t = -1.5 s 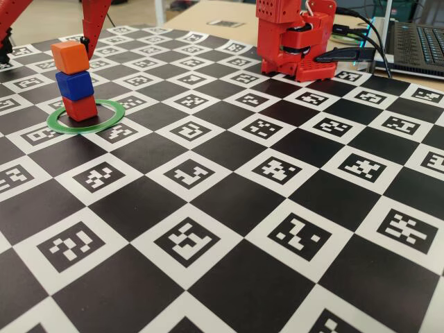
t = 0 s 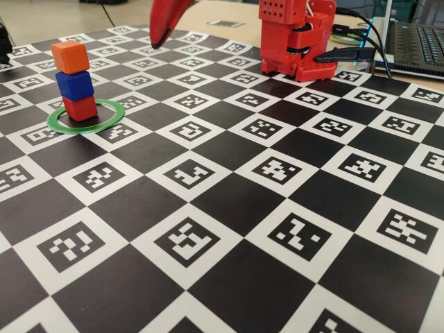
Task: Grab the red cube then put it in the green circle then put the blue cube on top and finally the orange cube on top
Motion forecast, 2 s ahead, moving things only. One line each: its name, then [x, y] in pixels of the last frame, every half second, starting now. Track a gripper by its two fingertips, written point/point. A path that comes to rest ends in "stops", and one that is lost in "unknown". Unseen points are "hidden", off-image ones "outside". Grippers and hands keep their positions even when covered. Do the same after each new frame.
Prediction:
red robot gripper: [153, 47]/[156, 49] [197, 78]/[200, 80] [213, 84]/[216, 86] [226, 88]/[229, 90] [232, 88]/[234, 89]

